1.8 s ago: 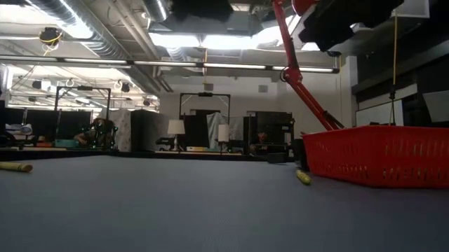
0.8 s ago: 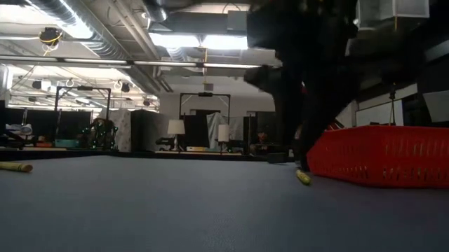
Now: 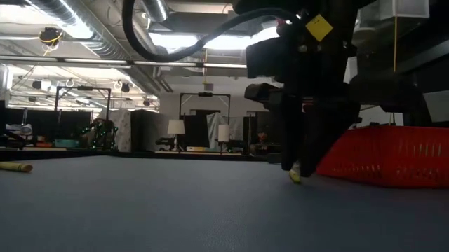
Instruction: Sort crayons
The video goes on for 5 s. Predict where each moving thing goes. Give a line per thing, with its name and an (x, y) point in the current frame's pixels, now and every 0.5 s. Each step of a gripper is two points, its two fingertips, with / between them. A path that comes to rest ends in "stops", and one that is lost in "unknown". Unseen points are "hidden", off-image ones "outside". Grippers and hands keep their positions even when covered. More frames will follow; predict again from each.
yellow crayon: (295, 176) (290, 176) (293, 176) (291, 172) (286, 138) (316, 85) (375, 94) (407, 99) hidden hidden hidden
robot's left gripper: outside outside outside outside (74, 21)/(71, 16) (47, 97)/(44, 98) (34, 128)/(28, 128) (37, 128)/(30, 128) (29, 129)/(20, 128) (6, 147)/outside outside
robot's right gripper: (303, 177)/(289, 171) (299, 180)/(285, 174) (293, 182)/(289, 180) (291, 181)/(289, 180) (269, 136)/(267, 136) (304, 68)/(302, 69) (363, 67)/(361, 68) (417, 120)/(416, 120) (430, 130)/(420, 128) (426, 131)/(411, 128) (412, 129)/(399, 128)

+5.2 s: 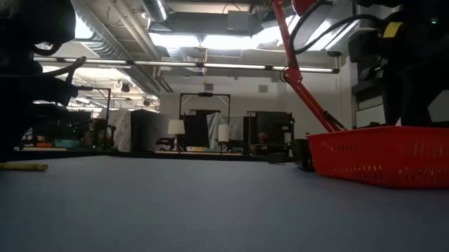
yellow crayon: (21, 167) (56, 152) (183, 24) (194, 4) (194, 4) (194, 5) (230, 31) (276, 64) (321, 96) (323, 98) hidden
robot's left gripper: outside (30, 163)/(29, 163) (178, 45)/(178, 45) outside outside (199, 1)/(199, 1) (199, 2)/(199, 0) (199, 6)/outside outside outside (153, 24)/(153, 24)
robot's right gripper: (408, 128)/(395, 127) (365, 110)/(356, 113) (280, 5)/(273, 20) outside outside outside outside (240, 26)/(240, 27) (308, 101)/(308, 101) (310, 104)/(310, 104) (310, 105)/(310, 104)

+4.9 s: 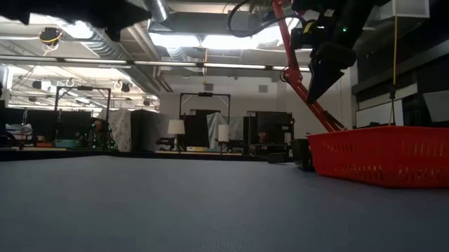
robot's left gripper: (153, 15)/(153, 15) (146, 50)/(146, 50) (132, 49)/(132, 49) (129, 65)/(129, 65) (128, 72)/(128, 72) (127, 80)/(127, 80) (126, 84)/(126, 84) (126, 84)/(126, 84) (125, 80)/(125, 80) (121, 62)/(121, 62) (119, 60)/(119, 60)
robot's right gripper: (310, 104)/(310, 104) (317, 105)/(316, 105) (338, 66)/(338, 67) (364, 59)/(364, 59) (371, 28)/(371, 28) (360, 59)/(360, 59) (357, 73)/(357, 73) stops

